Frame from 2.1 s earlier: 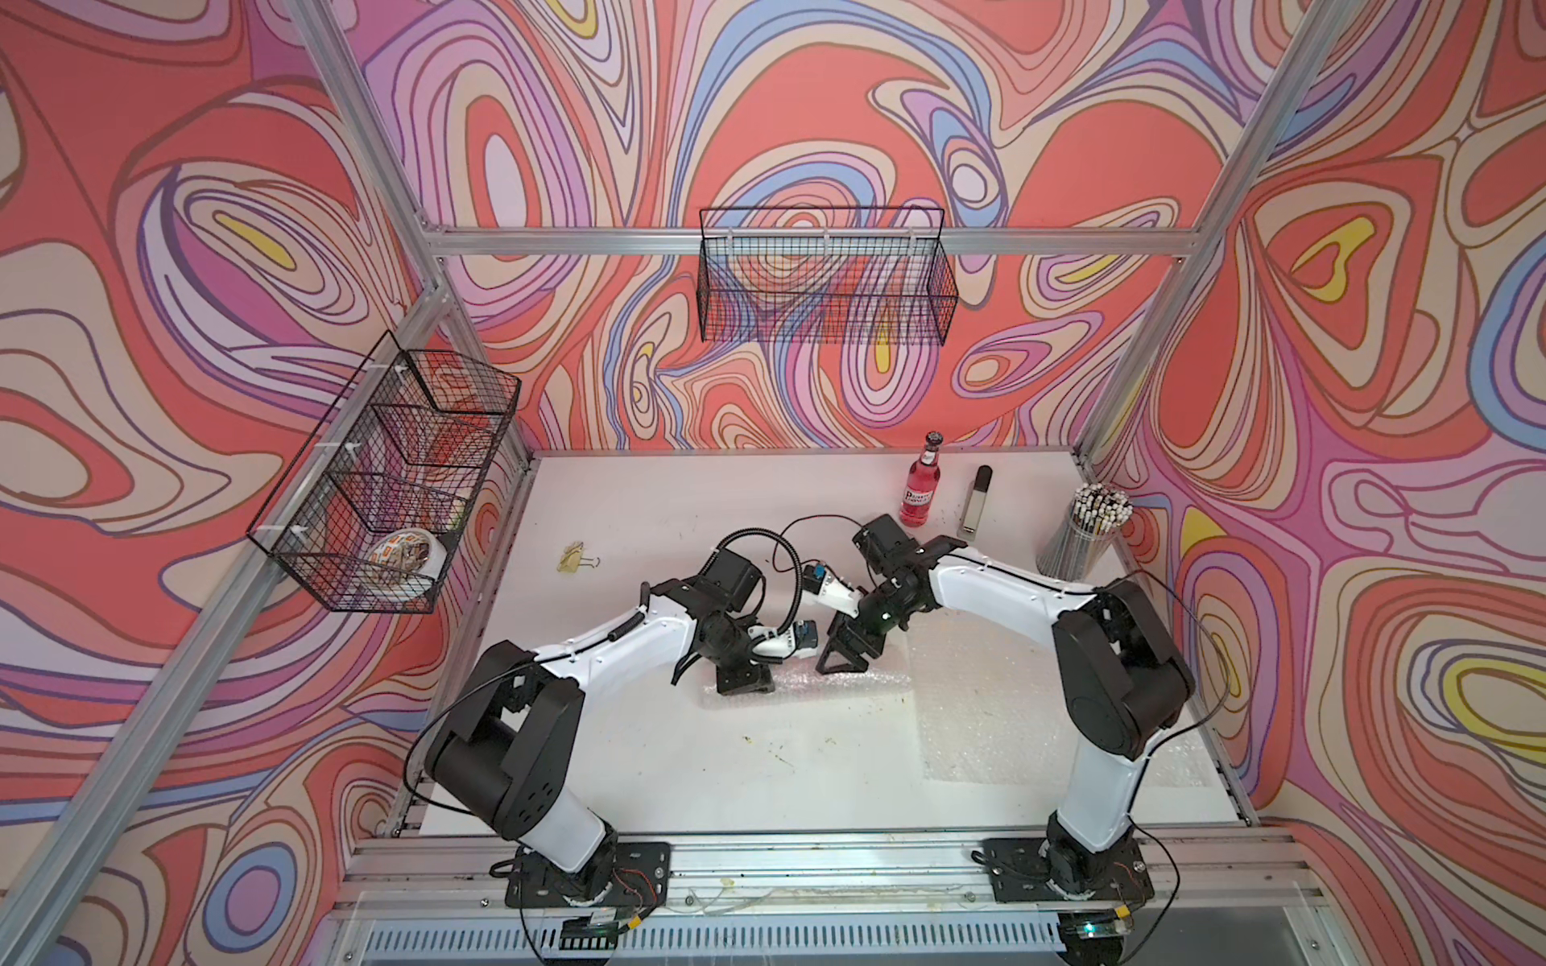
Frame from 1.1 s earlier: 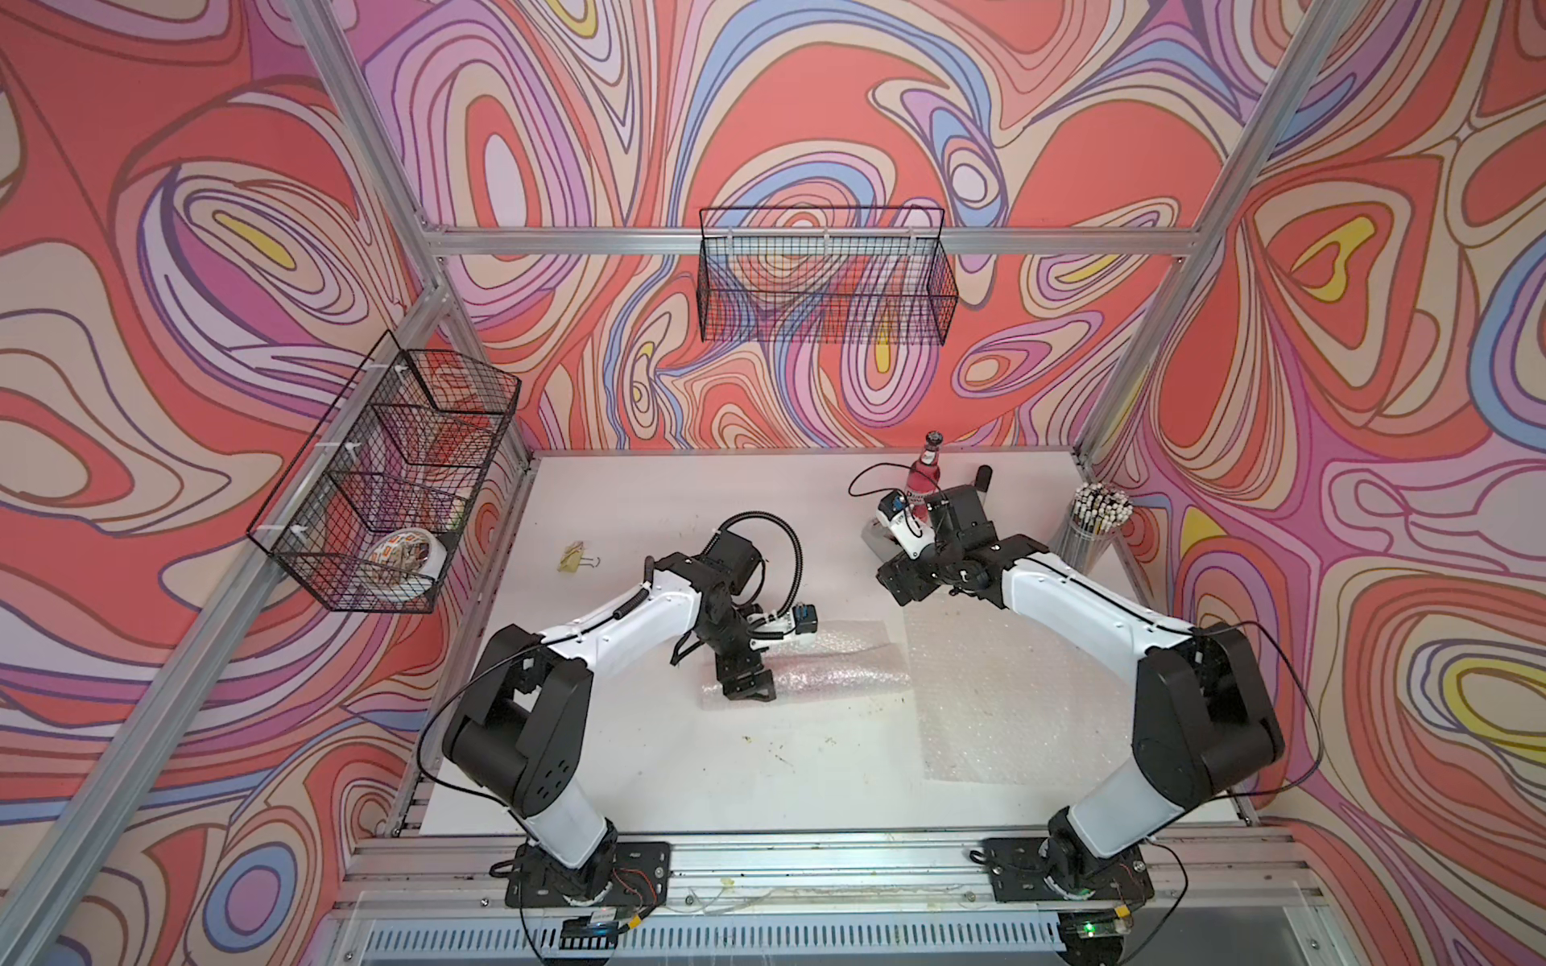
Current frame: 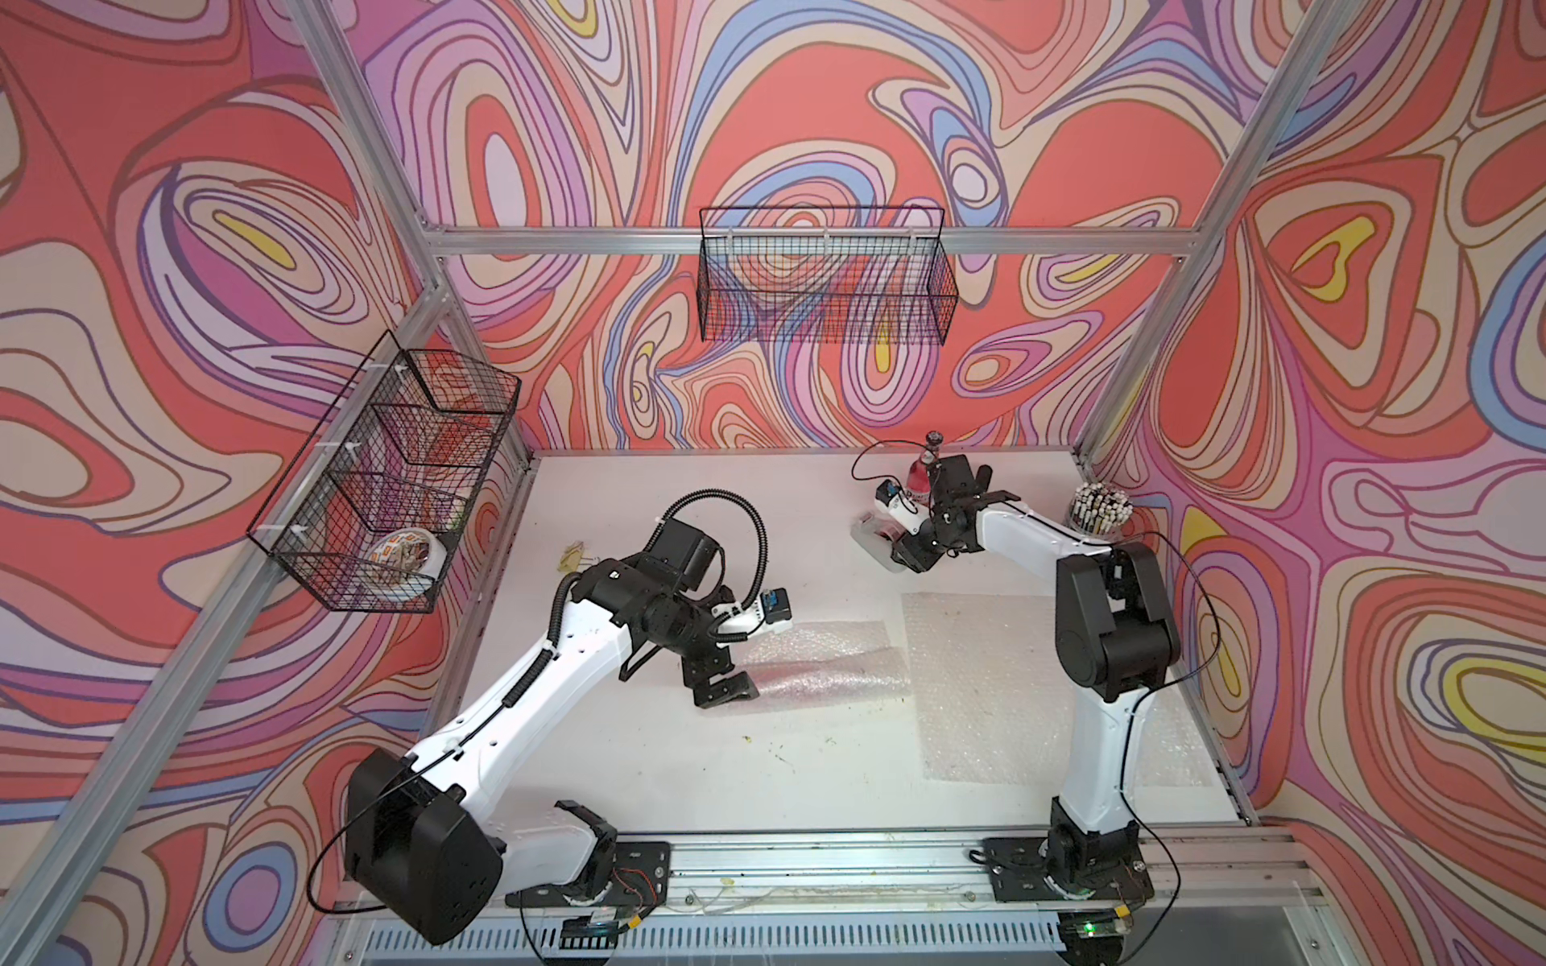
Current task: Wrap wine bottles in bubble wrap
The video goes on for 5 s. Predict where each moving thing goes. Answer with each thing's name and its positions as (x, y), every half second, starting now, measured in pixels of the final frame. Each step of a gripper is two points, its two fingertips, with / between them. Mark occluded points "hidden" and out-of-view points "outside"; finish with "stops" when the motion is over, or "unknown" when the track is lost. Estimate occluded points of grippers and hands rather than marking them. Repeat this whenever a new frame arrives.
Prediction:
grey tape dispenser: (879, 541) (860, 546) (861, 544) (861, 545) (857, 551) (851, 557) (843, 565) (835, 573) stops
robot's right gripper: (894, 558)/(911, 540) (868, 567)/(873, 550) (865, 578)/(877, 546) (867, 549)/(885, 517) (867, 556)/(879, 532) (862, 570)/(865, 543) (841, 592)/(836, 560) (850, 574)/(861, 537) (842, 544)/(879, 566) (822, 559)/(850, 600) (824, 553)/(845, 583)

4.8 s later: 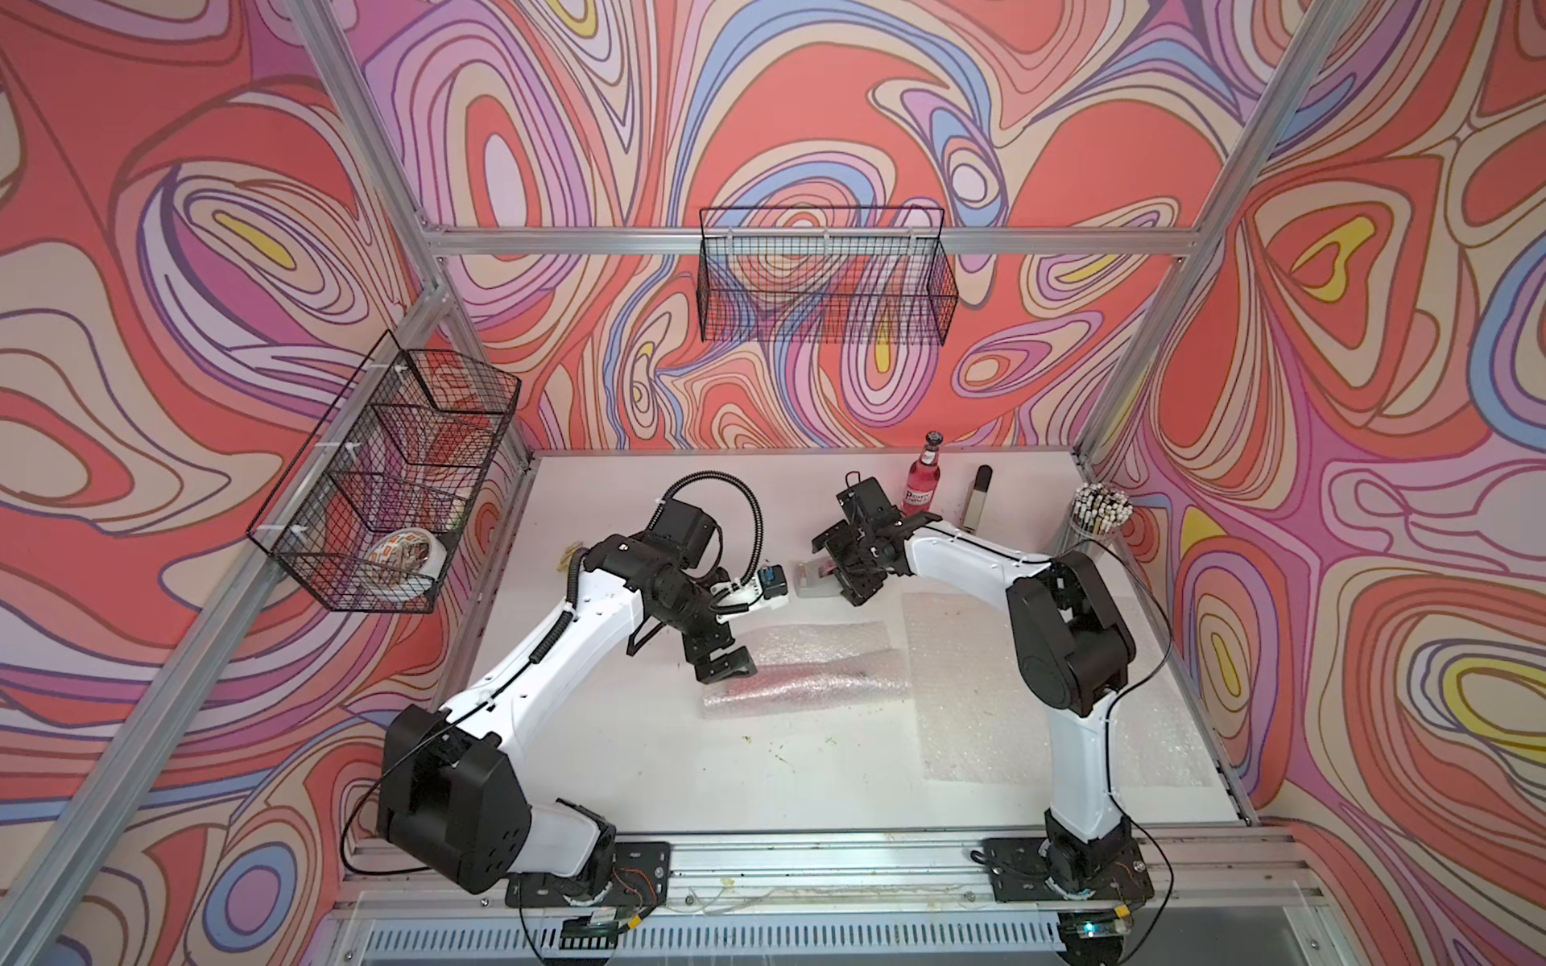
robot's left gripper: (739, 615)/(753, 672) (736, 625)/(750, 682) (736, 628)/(750, 684) (740, 624)/(758, 675) (759, 586)/(790, 618) (792, 548)/(823, 555) (807, 548)/(830, 544) (814, 556)/(832, 550) stops
robot's right gripper: (818, 550)/(843, 589) (827, 547)/(845, 566) (820, 546)/(843, 556) (813, 543)/(846, 547) (827, 528)/(862, 537) (848, 527)/(871, 537) (844, 533)/(857, 540) stops

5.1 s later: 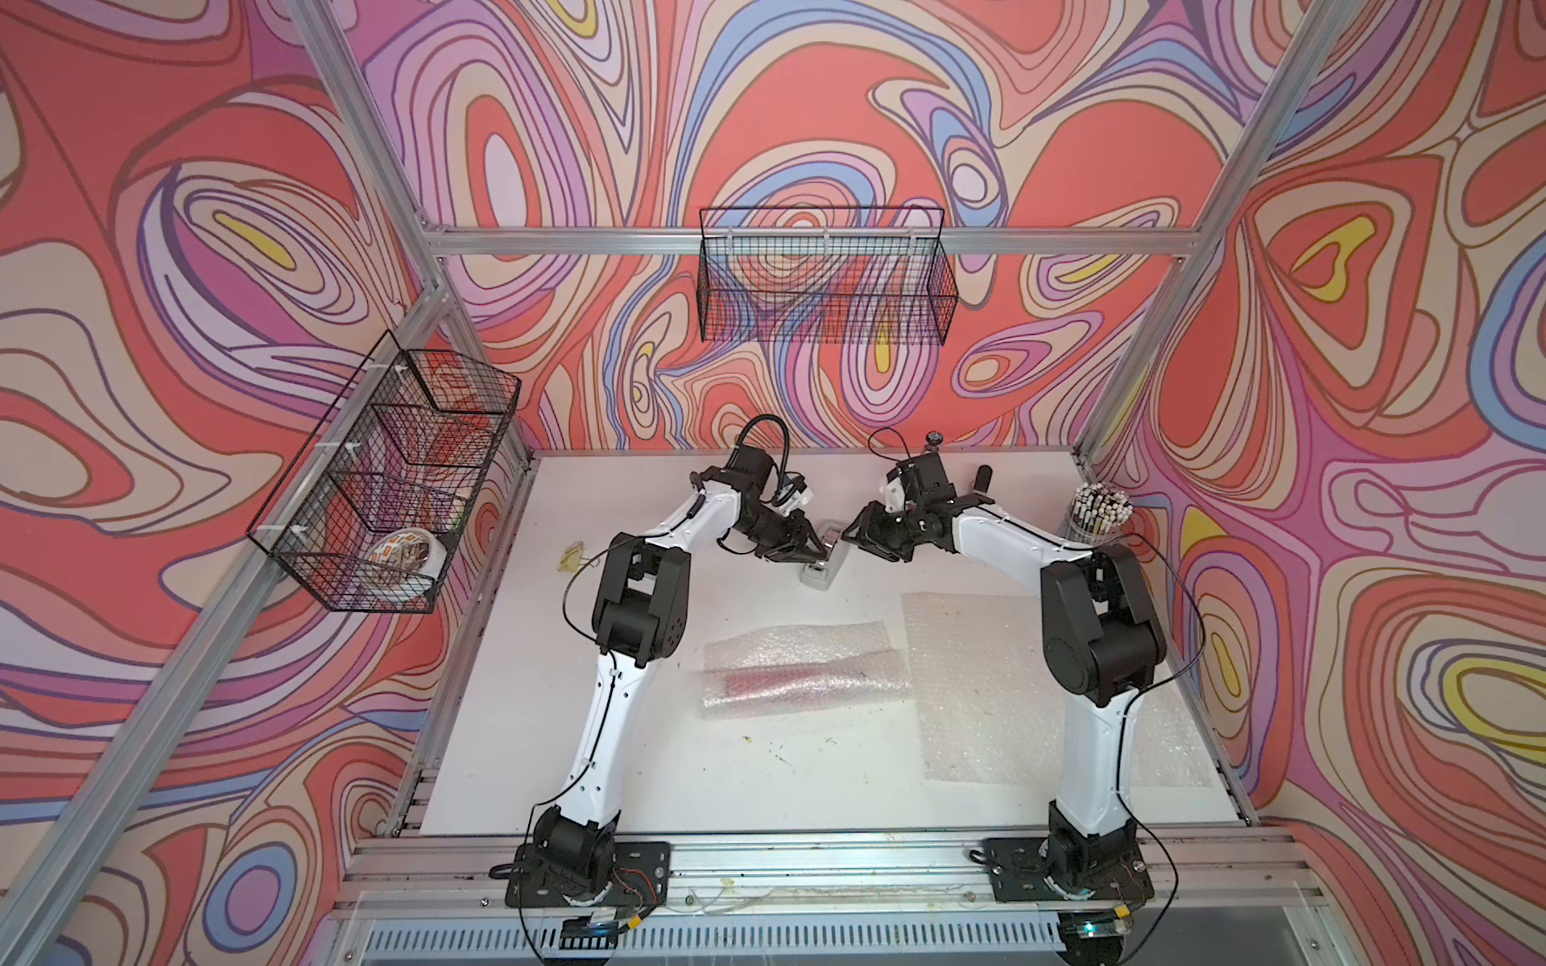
robot's left gripper: (817, 560)/(827, 556) (822, 563)/(832, 559) (829, 565)/(832, 564) (830, 565)/(830, 565) (828, 567)/(829, 566) (827, 569)/(828, 569) (821, 588)/(822, 588) (818, 601)/(818, 601) (815, 601)/(815, 601) (812, 614)/(813, 614) (806, 595)/(807, 595)

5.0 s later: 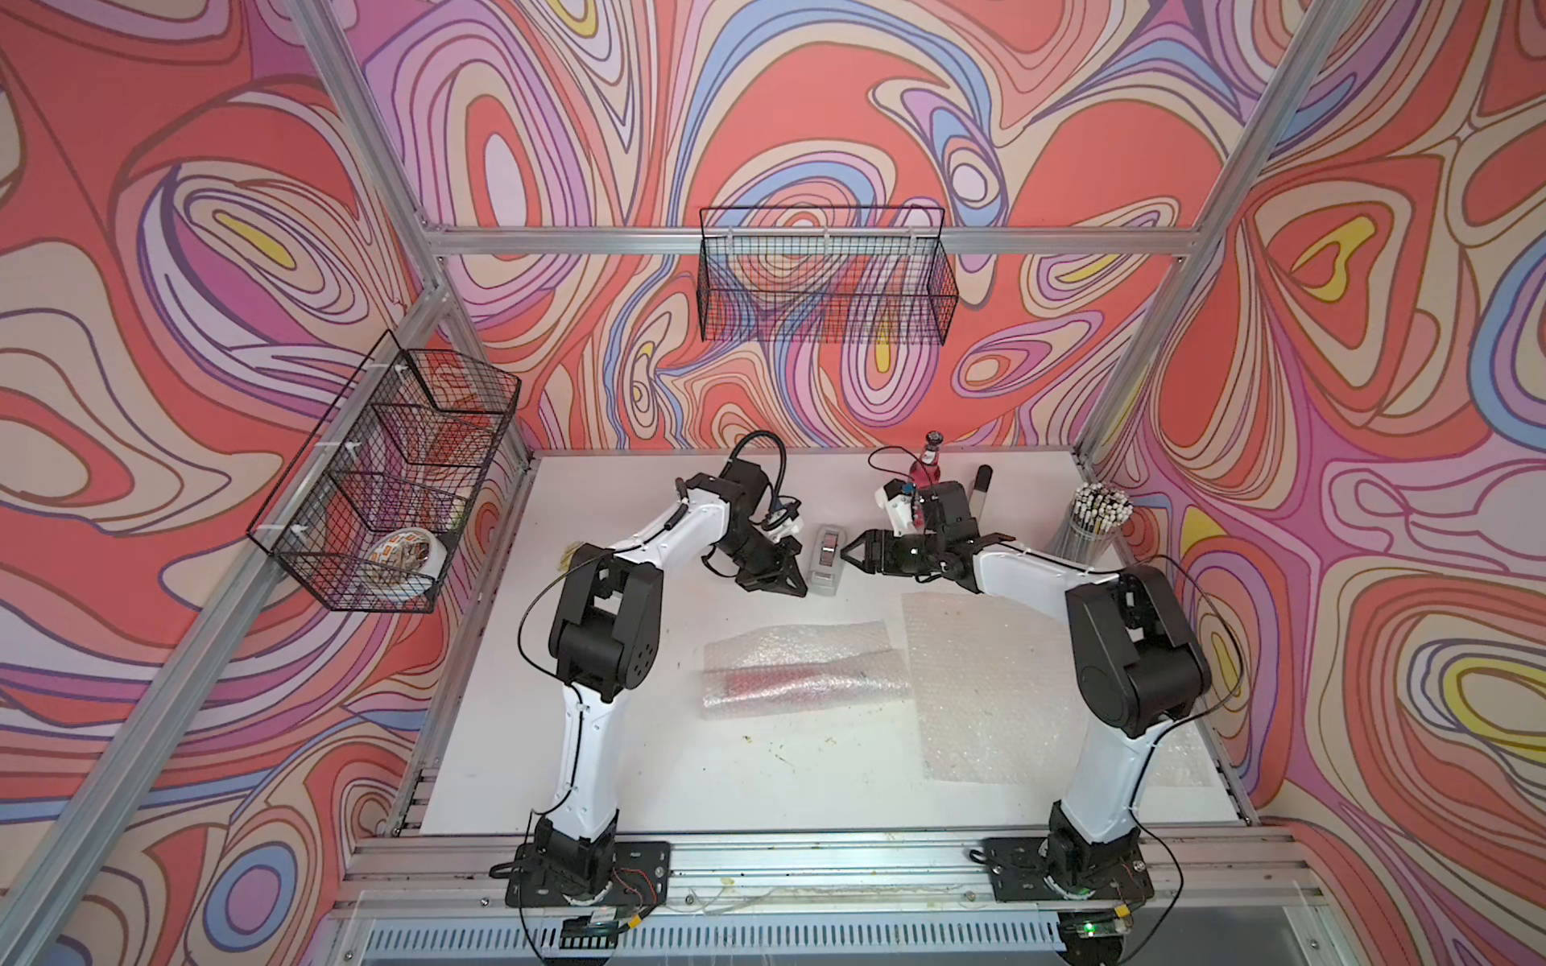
red bottle in bubble wrap: (809, 679) (809, 679) (809, 679) (809, 683) (809, 690) (809, 697) stops
robot's left gripper: (806, 595)/(807, 595) (770, 607)/(771, 607) (737, 622)/(738, 622) (730, 627)/(731, 626) (730, 632)/(731, 631) (730, 632)/(731, 632) (731, 634)/(732, 634) (732, 633)/(733, 633) (735, 633)/(735, 633) (752, 640)/(752, 640) (772, 656)/(772, 656)
robot's right gripper: (841, 553)/(864, 556) (818, 580)/(845, 558) (807, 624)/(813, 593) (809, 645)/(812, 615) (805, 667)/(803, 638) (806, 694)/(804, 658) (805, 693)/(801, 653) (806, 722)/(800, 669) (810, 753)/(801, 689) (811, 755)/(802, 693) (808, 728)/(804, 682)

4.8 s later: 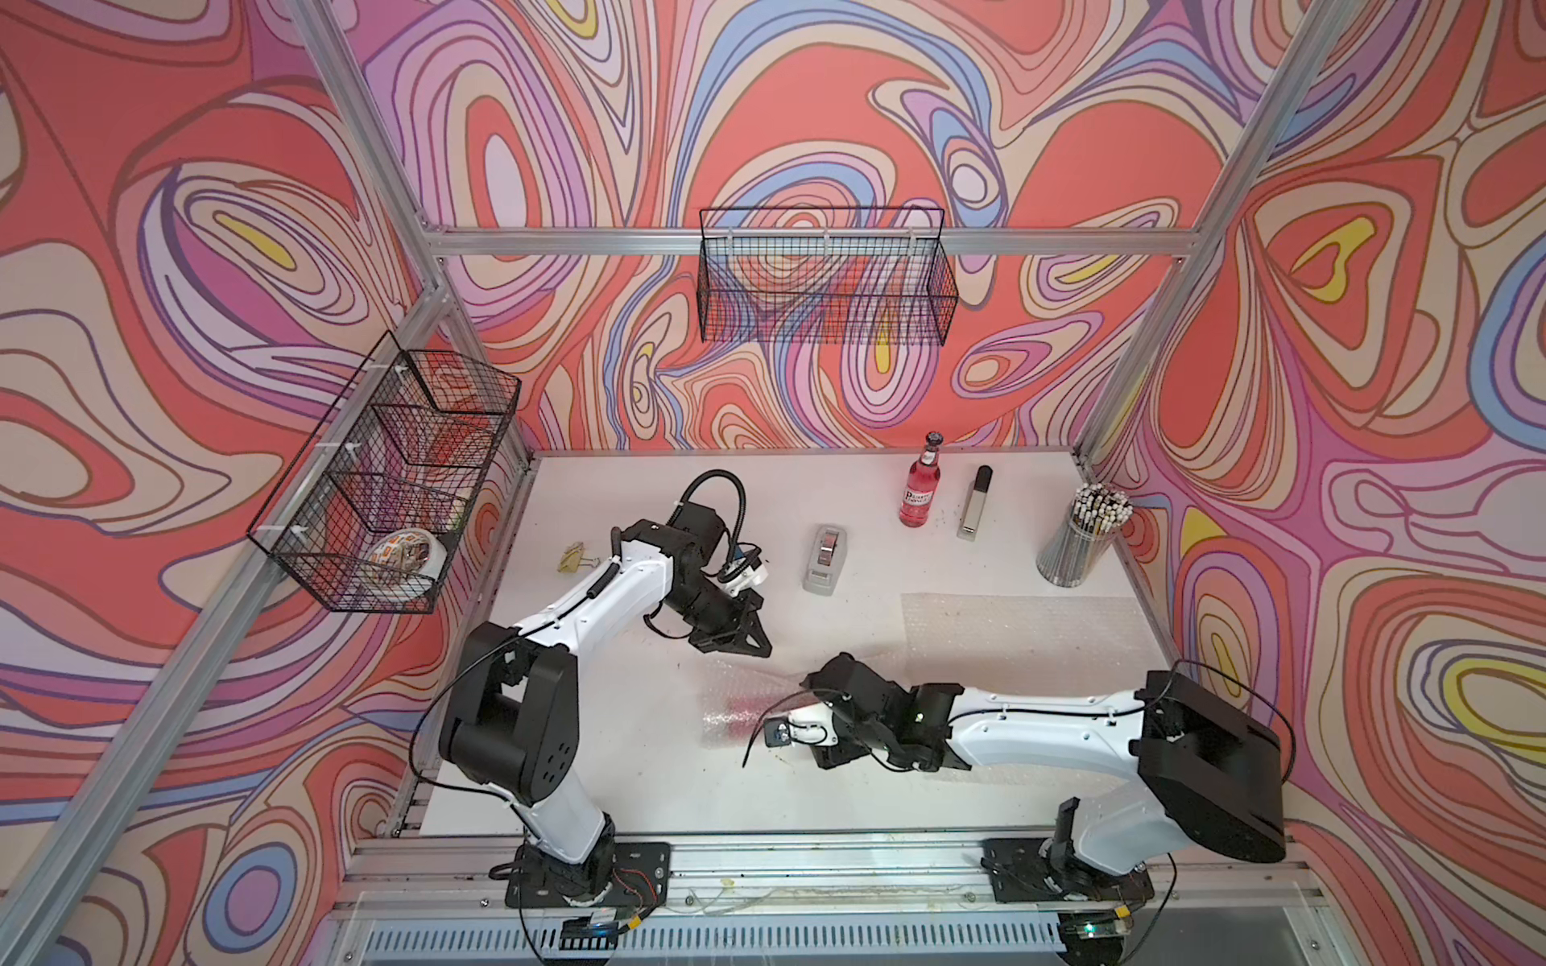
robot's left gripper: (769, 653)/(770, 653) (774, 656)/(774, 656) (782, 664)/(782, 664) (782, 683)/(783, 683) (756, 656)/(756, 655) (733, 649)/(734, 649) stops
robot's right gripper: (810, 737)/(804, 684) (806, 719)/(803, 685) (805, 704)/(804, 684) (805, 703)/(804, 685) (804, 671)/(825, 608) (793, 632)/(805, 588) (787, 649)/(794, 617) (793, 670)/(794, 645) (792, 689)/(789, 660) (792, 701)/(790, 665) (794, 720)/(792, 671)

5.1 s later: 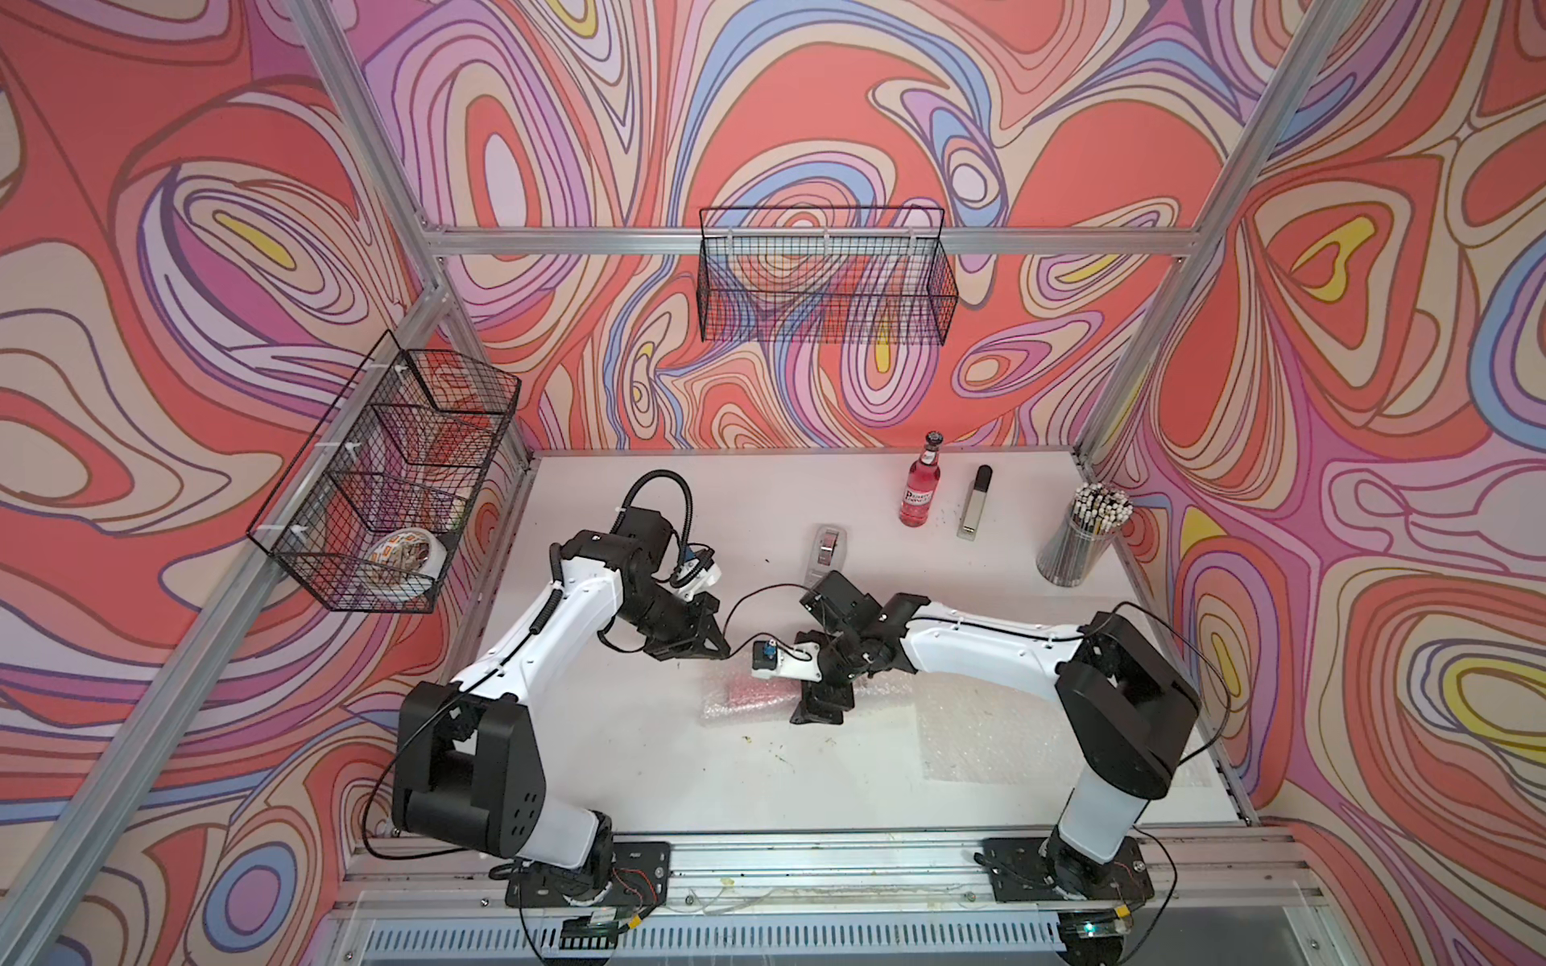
robot's left gripper: (727, 654)/(728, 654) (728, 655)/(729, 655) (741, 655)/(741, 655) (776, 666)/(776, 666) (783, 682)/(783, 681) (783, 681)/(783, 681) (783, 675)/(783, 675) (782, 689)/(783, 688) stops
robot's right gripper: (794, 721)/(792, 671) (792, 709)/(790, 672) (789, 698)/(788, 677) (789, 698)/(788, 678) (790, 697)/(790, 677) (790, 696)/(790, 677) (790, 697)/(790, 677) (790, 698)/(790, 677) (799, 687)/(806, 647) (797, 647)/(804, 635) (778, 659)/(779, 658)

